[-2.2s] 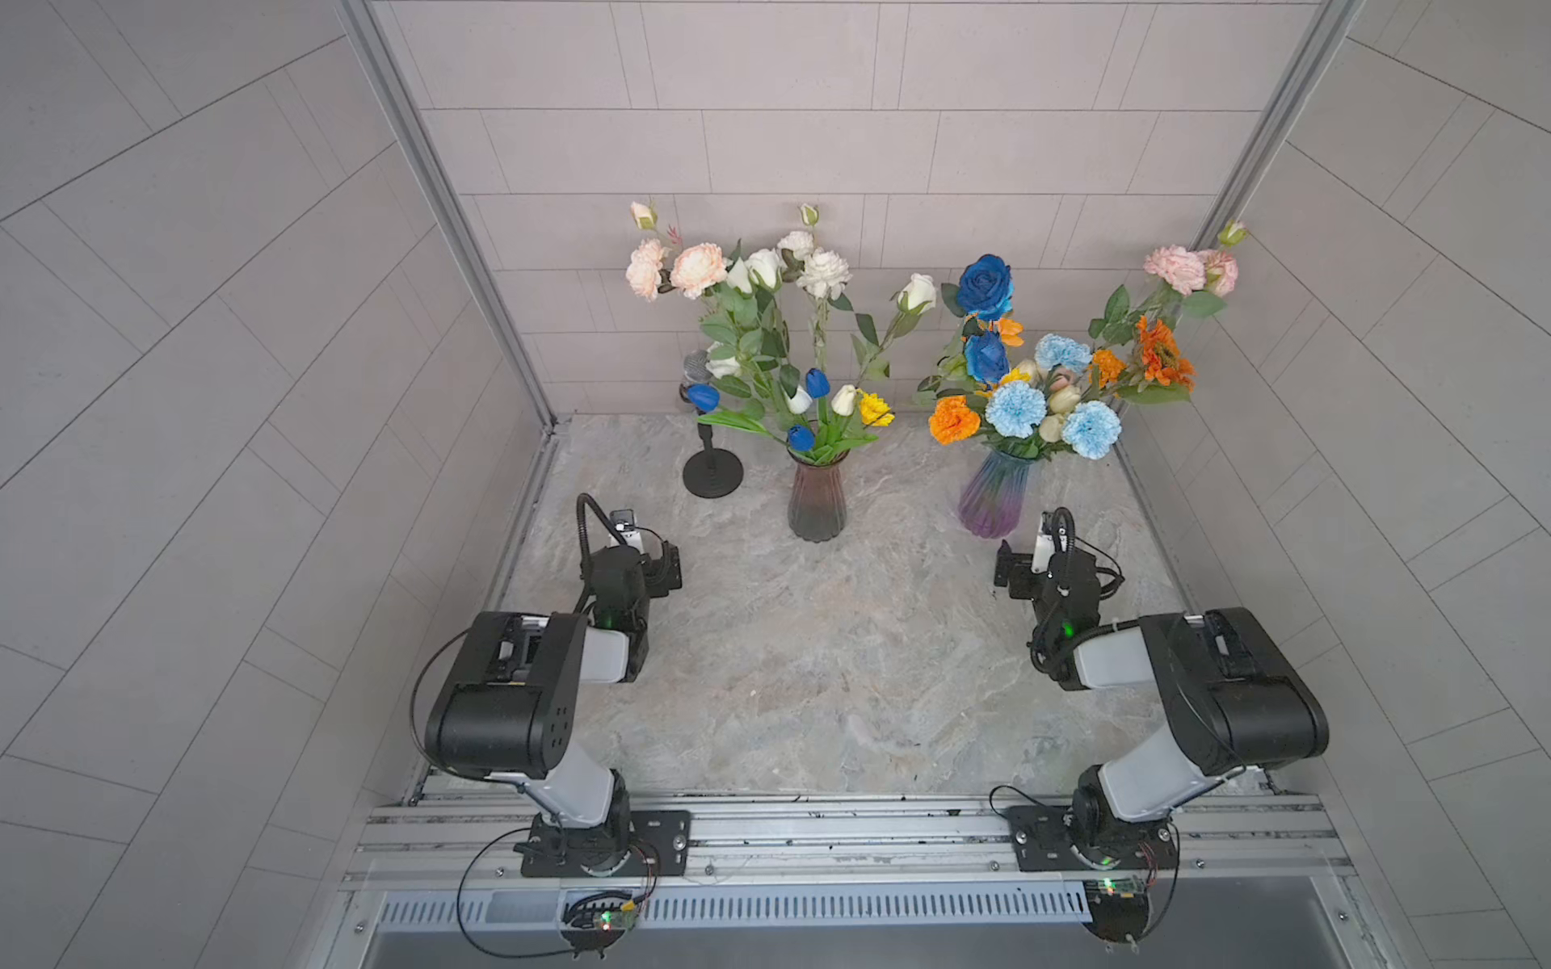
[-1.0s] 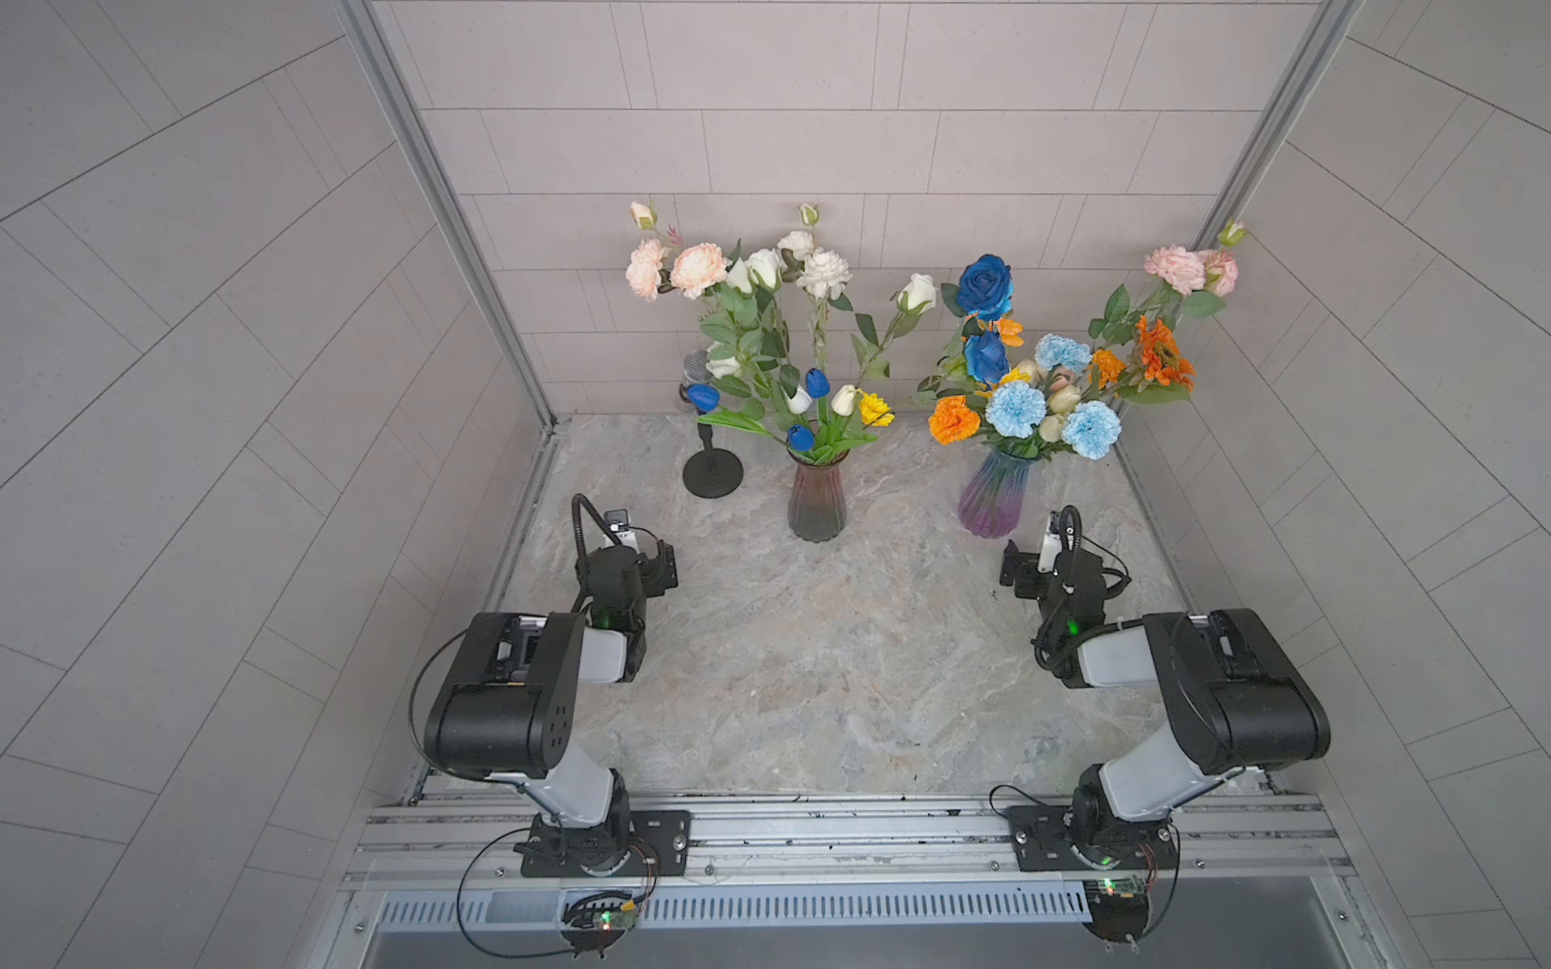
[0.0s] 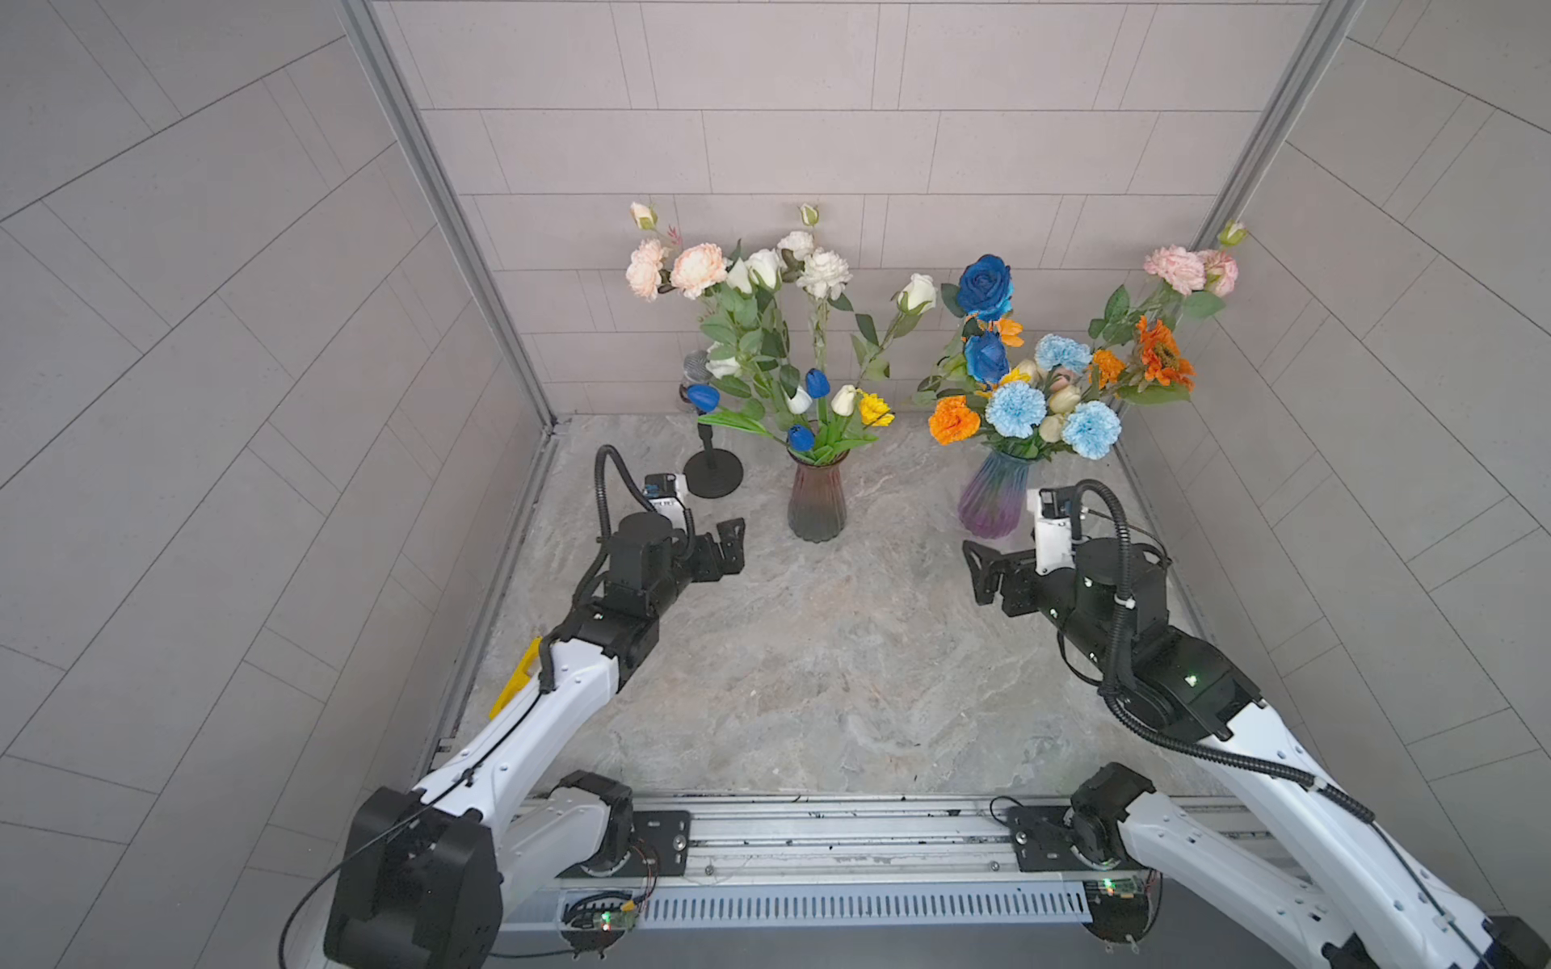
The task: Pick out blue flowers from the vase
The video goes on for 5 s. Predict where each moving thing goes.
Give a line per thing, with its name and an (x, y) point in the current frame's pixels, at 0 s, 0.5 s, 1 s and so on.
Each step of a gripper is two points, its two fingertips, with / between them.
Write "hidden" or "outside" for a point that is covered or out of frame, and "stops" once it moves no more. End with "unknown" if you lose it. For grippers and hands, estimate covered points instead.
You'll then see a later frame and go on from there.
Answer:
long-stemmed blue rose: (914, 412) (914, 412) (914, 412) (914, 412) (914, 412) (910, 403) (912, 383) (924, 353) (964, 315) (1036, 287) (1091, 292)
left gripper: (722, 526)/(739, 521) (769, 538)/(783, 538) (792, 513)/(807, 524) (800, 490)/(815, 506) stops
right gripper: (974, 577)/(965, 543) (937, 510)/(924, 477) (939, 421)/(934, 383) (924, 392)/(915, 359) (914, 402)/(907, 372) (915, 385)/(912, 366) (924, 361)/(922, 348) (944, 332)/(941, 320) (985, 298)/(983, 285) (1048, 278)/(1045, 265) (1091, 288)/(1091, 274)

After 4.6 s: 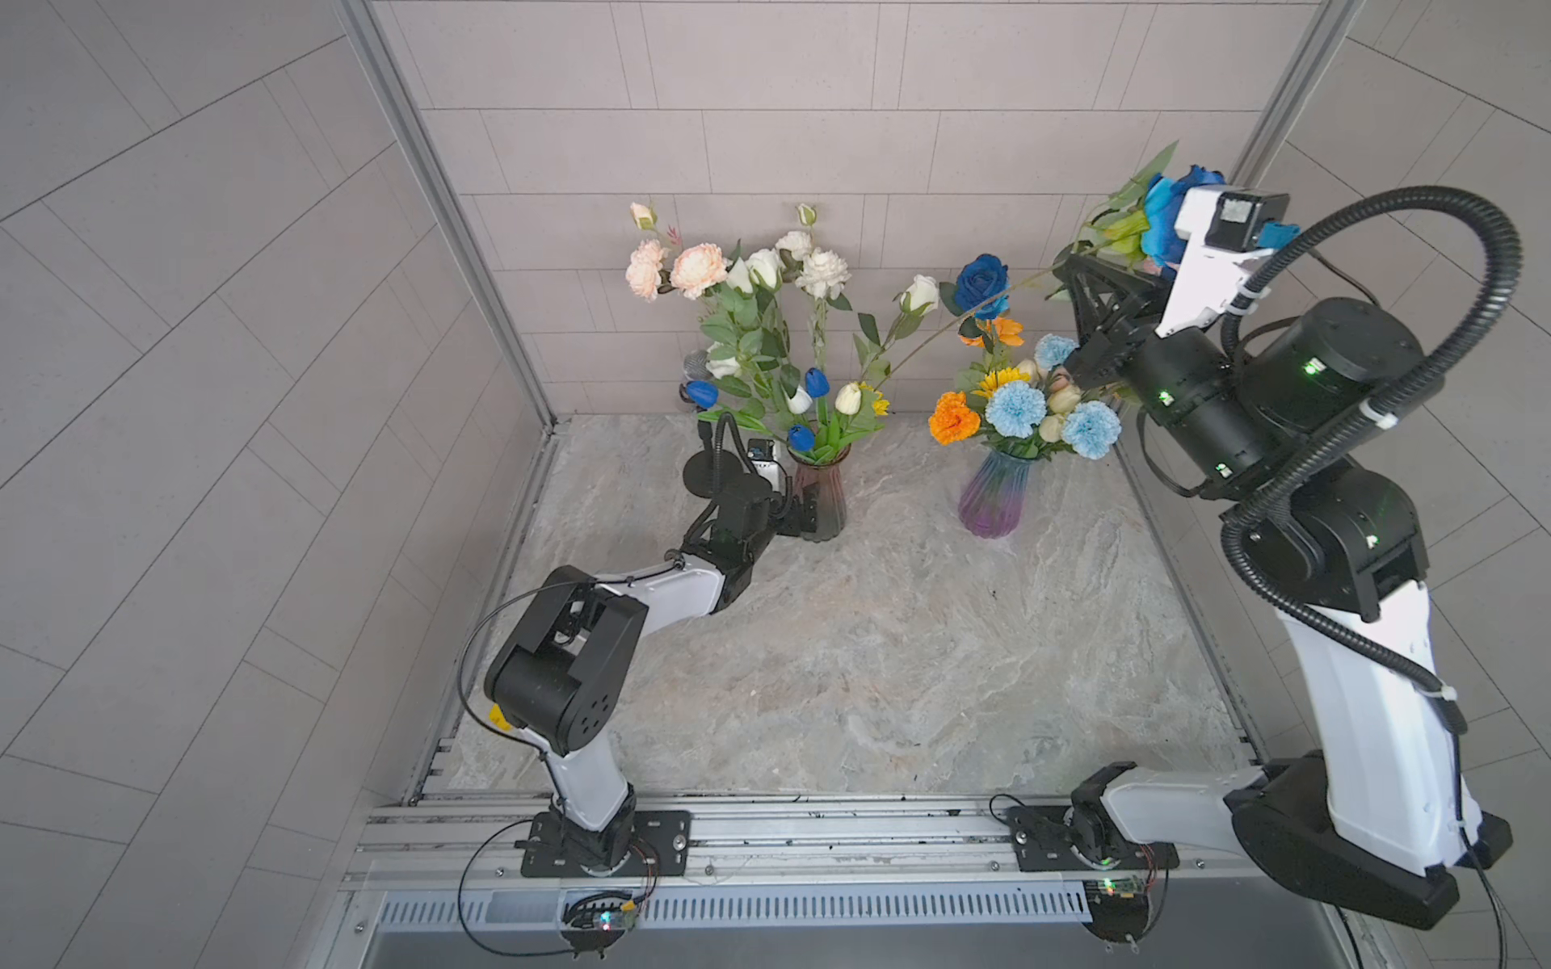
long-stemmed blue rose: (1059, 281) (1103, 296) (1056, 376) (946, 461) (875, 520) (846, 564) (820, 577) (798, 564) (810, 596) (801, 587) (795, 579)
left gripper: (802, 484)/(819, 501) (795, 489)/(812, 501) (771, 497)/(788, 495) (736, 510)/(753, 507) (717, 520)/(734, 520) (720, 526)/(736, 530) stops
right gripper: (1066, 274)/(1064, 262) (1100, 293)/(1100, 279) (1051, 378)/(1053, 367) (965, 444)/(967, 434) (911, 495)/(915, 486) (900, 542)/(905, 533) (880, 563)/(886, 553) (857, 547)/(865, 538) (874, 558)/(882, 546) (865, 543)/(876, 528) (871, 535)/(881, 515)

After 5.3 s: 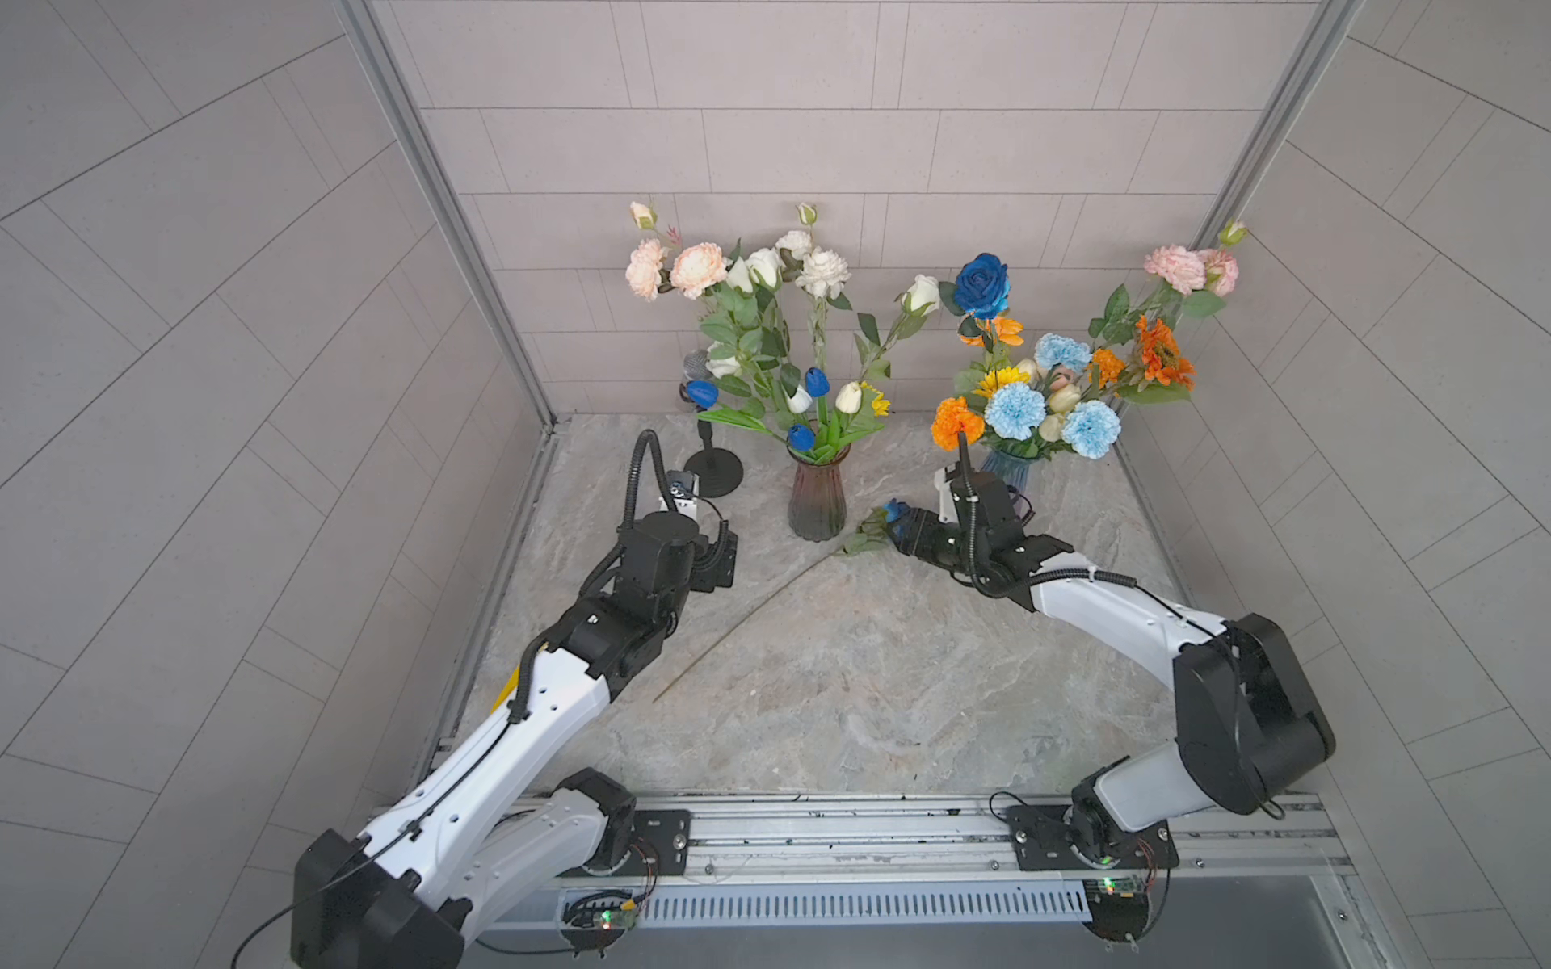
right gripper: (887, 538)/(894, 514) (854, 519)/(851, 496) (822, 482)/(813, 461) (801, 465)/(794, 449) (800, 460)/(792, 446) (801, 445)/(794, 429) (822, 414)/(814, 392) (842, 440)/(835, 419) (823, 477)/(816, 455) (806, 466)/(800, 449) (801, 451)/(796, 439)

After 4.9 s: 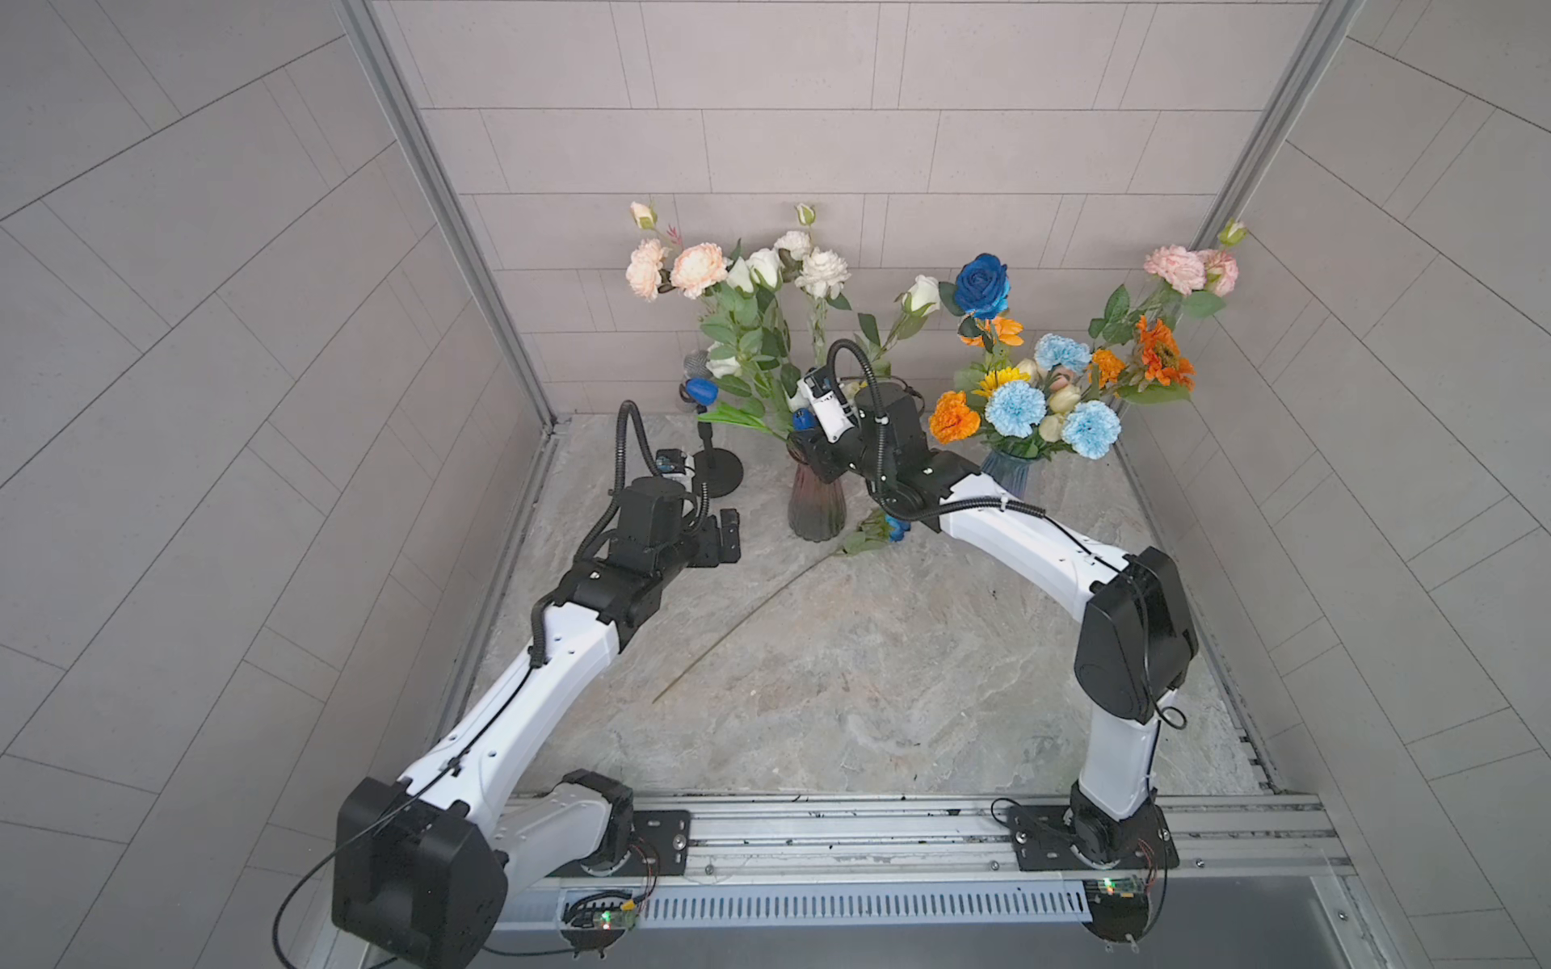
blue tulip: (812, 460) (814, 455) (829, 419) (877, 416) (921, 480) (919, 513) (903, 522) (888, 550) (853, 582) (826, 591) (824, 595)
left gripper: (717, 514)/(737, 511) (739, 484)/(756, 484) (790, 504)/(807, 506) (800, 485)/(819, 488) (794, 450)/(811, 449) (737, 372)/(756, 375) (714, 343)/(739, 353) (715, 319)/(733, 334) (722, 311)/(739, 325) stops
right gripper: (800, 453)/(795, 441) (805, 446)/(800, 434) (826, 380)/(822, 371) (871, 373)/(867, 364) (912, 440)/(910, 430) (918, 476)/(916, 466) (911, 482)/(910, 472) (909, 515)/(911, 506) (888, 548)/(893, 538) (864, 554)/(871, 542) (810, 528)/(808, 505)

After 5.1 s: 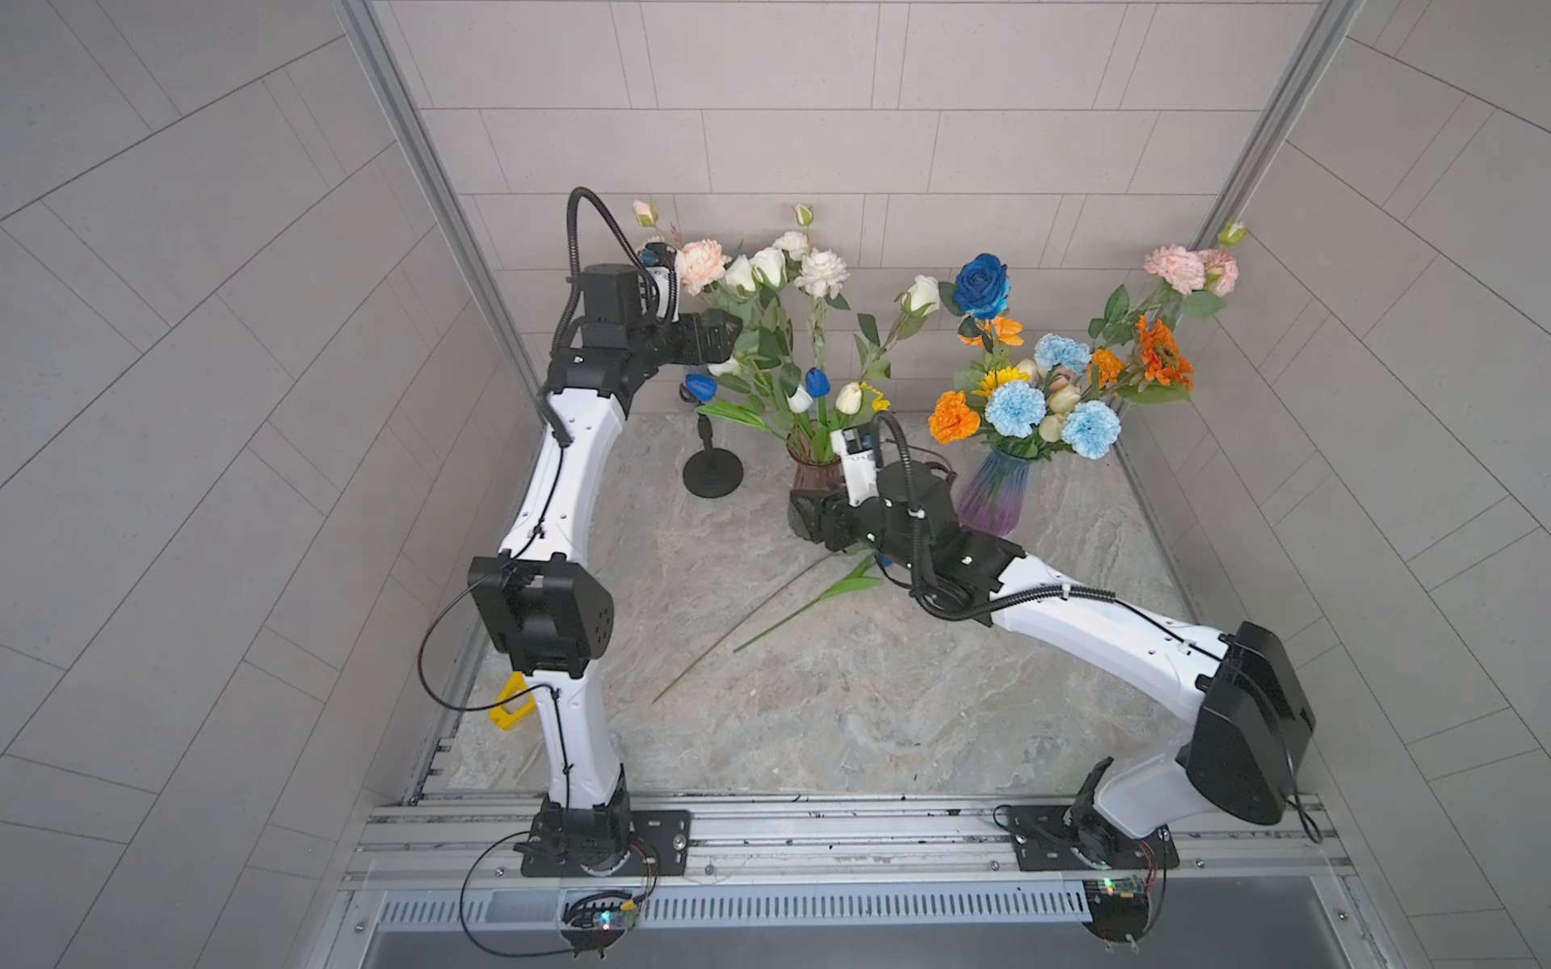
blue tulip: (756, 424) (756, 424) (756, 424) (756, 424) (756, 424) (756, 424) (755, 424) (757, 426) (774, 422) (816, 398) (875, 364)
right gripper: (795, 521)/(790, 494) (737, 501)/(746, 482) (724, 480)/(736, 461) (722, 478)/(734, 458) (742, 459)/(754, 438) (721, 437)/(734, 417) (703, 433)/(715, 415) (711, 431)/(719, 419) (736, 422)/(742, 413) (795, 384)/(800, 374) (873, 320)/(877, 310)

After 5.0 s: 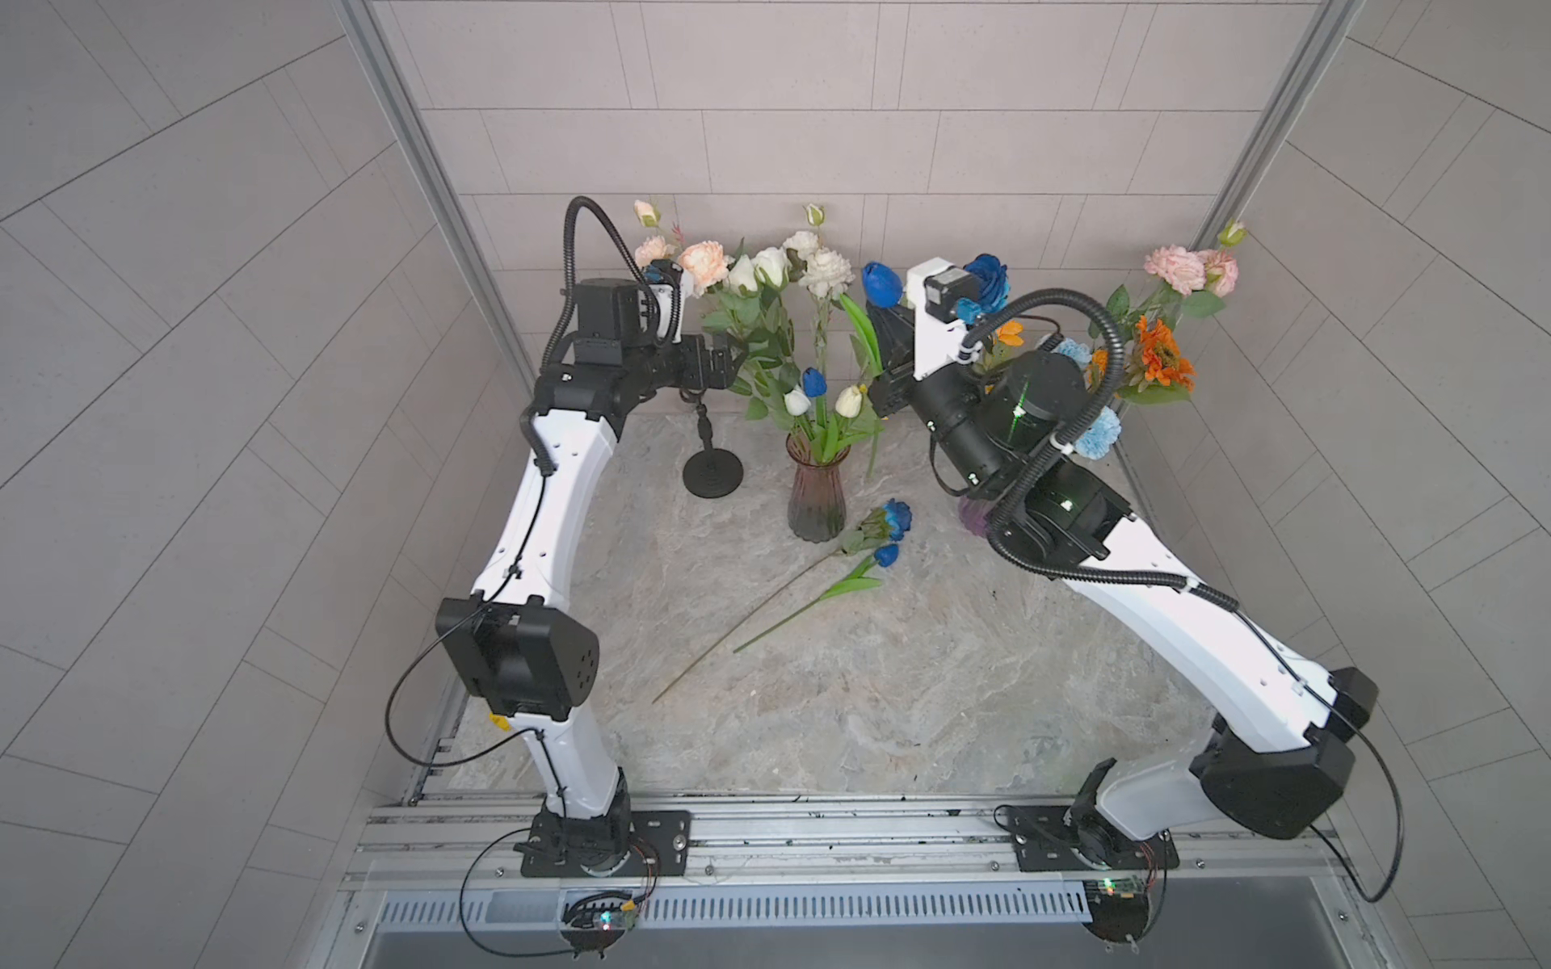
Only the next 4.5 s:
blue tulip: (875, 363) (909, 470) (882, 540) (854, 579) (842, 590) (838, 591) (842, 603) (848, 623) stops
left gripper: (722, 334)/(744, 349) (729, 339)/(754, 351) (729, 366)/(751, 380) (731, 396)/(755, 409) (736, 408)/(760, 420) (752, 418)/(775, 430) (754, 420)/(776, 431) (751, 422)/(773, 431) (768, 419)/(790, 431) (790, 429)/(812, 438)
right gripper: (872, 320)/(877, 310) (919, 419)/(923, 412) (919, 484)/(926, 477) (882, 537)/(889, 528) (867, 553)/(874, 544) (862, 554)/(871, 541) (859, 529)/(864, 509) (856, 487)/(851, 458) (812, 395)/(802, 371) (829, 375)/(814, 351)

